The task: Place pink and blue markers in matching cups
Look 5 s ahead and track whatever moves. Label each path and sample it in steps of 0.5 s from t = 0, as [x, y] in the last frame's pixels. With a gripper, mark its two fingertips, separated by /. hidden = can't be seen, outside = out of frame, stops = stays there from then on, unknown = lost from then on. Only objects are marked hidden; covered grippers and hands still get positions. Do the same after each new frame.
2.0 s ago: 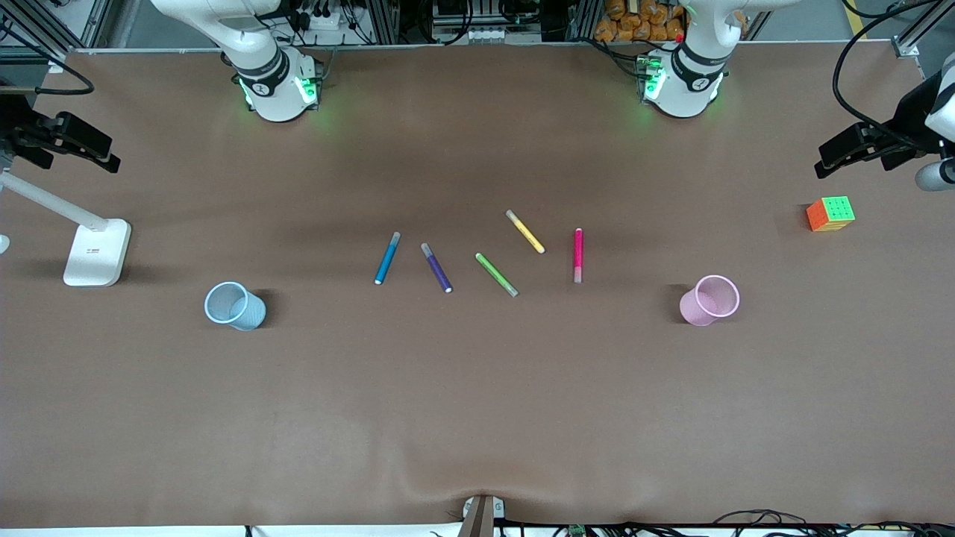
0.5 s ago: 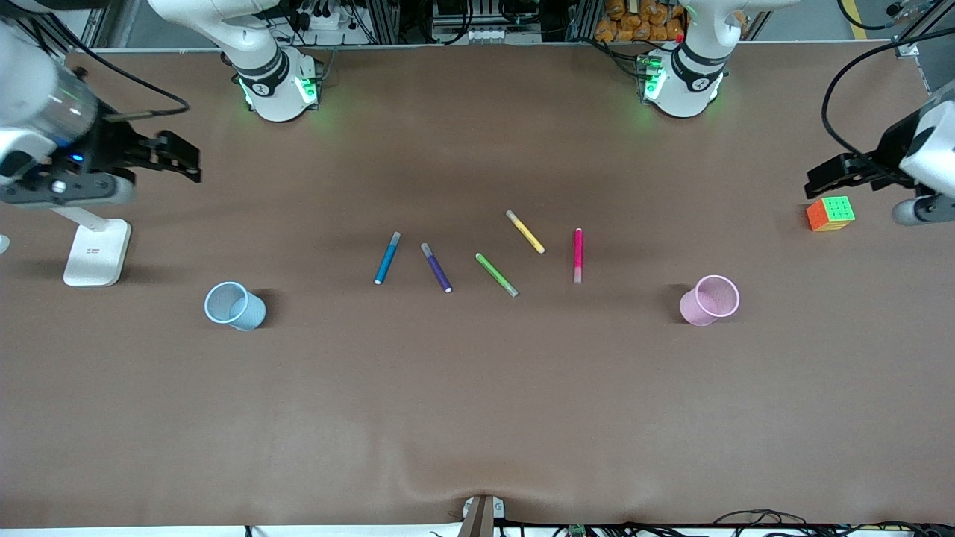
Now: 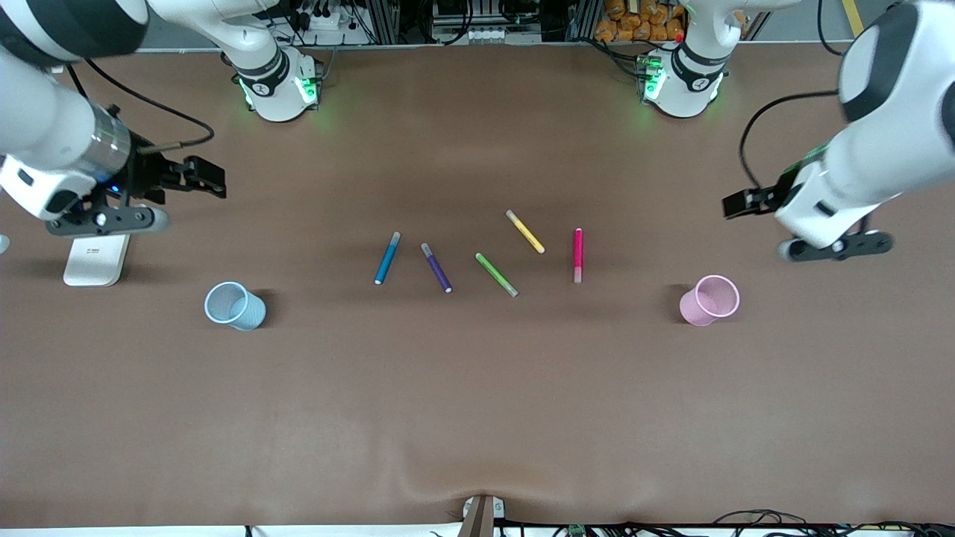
blue marker: [386, 258] [386, 258] [386, 258] [386, 258] [386, 258] [386, 258] [386, 258] [386, 258] [384, 261] [381, 264] [369, 268]
pink marker: [577, 255] [577, 255] [577, 255] [577, 255] [577, 255] [577, 255] [577, 255] [577, 255] [579, 258] [580, 262] [605, 268]
robot's left gripper: [734, 215]/[789, 208] [675, 234]/[725, 227] [616, 246]/[661, 237] [597, 250]/[638, 243] [586, 258]/[626, 254] [576, 266]/[610, 264] [569, 266]/[598, 265] [570, 265]/[592, 264] [572, 266]/[589, 265] [576, 268]/[583, 268] [597, 280]/[604, 280]
robot's right gripper: [167, 198]/[223, 192] [227, 224]/[280, 223] [288, 237]/[337, 244] [301, 240]/[348, 247] [342, 242]/[383, 248] [377, 232]/[413, 242] [375, 237]/[410, 247] [375, 240]/[409, 247] [384, 243]/[401, 244] [385, 244]/[394, 245] [369, 252]/[378, 253]

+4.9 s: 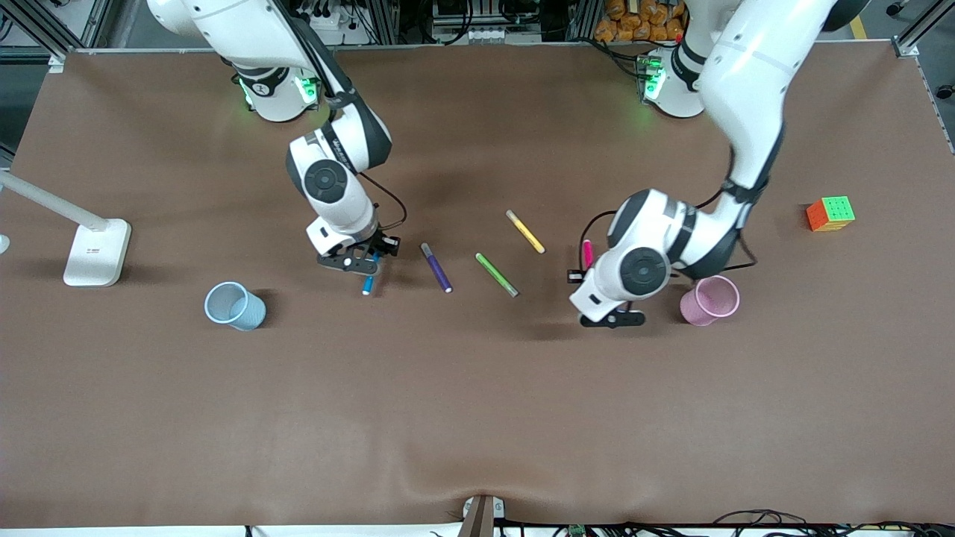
blue marker: [373, 268] [350, 268] [295, 277] [253, 277] [221, 276] [218, 274] [219, 275] [223, 278] [226, 281] [229, 285] [231, 291]
pink marker: [588, 268] [685, 266] [742, 260] [763, 264] [773, 275] hidden hidden hidden hidden hidden hidden
robot's left gripper: [588, 279]/[596, 278] [688, 278]/[696, 278] [744, 272]/[753, 271] [773, 272]/[782, 268] [788, 284]/[795, 278] [762, 304]/[768, 297] [751, 315]/[757, 308] [739, 310]/[744, 303] [730, 312]/[739, 299] [733, 327]/[759, 289] [746, 319]/[779, 281]
robot's right gripper: [373, 252]/[382, 254] [351, 248]/[361, 251] [297, 254]/[308, 256] [252, 252]/[263, 254] [221, 250]/[233, 252] [217, 244]/[228, 246] [215, 251]/[226, 253] [215, 252]/[226, 253] [220, 258]/[231, 260] [228, 264]/[238, 266] [229, 271]/[239, 274]

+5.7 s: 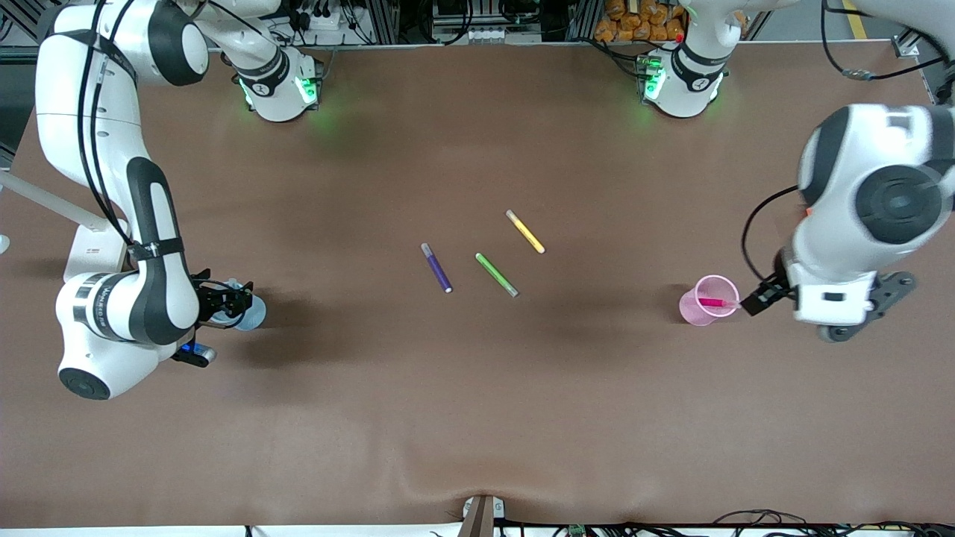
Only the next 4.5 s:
robot's left gripper: [759, 302]/[801, 267] [773, 287]/[819, 254] [771, 267]/[817, 234] [782, 243]/[835, 214] [815, 219]/[873, 198] [856, 185]/[921, 171] [861, 169]/[929, 159] [850, 161]/[917, 152] [829, 152]/[892, 146] [830, 153]/[892, 144]
robot's right gripper: [210, 273]/[249, 284] [179, 310]/[221, 314] [130, 312]/[179, 310] [94, 260]/[151, 256] [63, 209]/[121, 209] [61, 199]/[118, 198] [41, 182]/[102, 181] stops

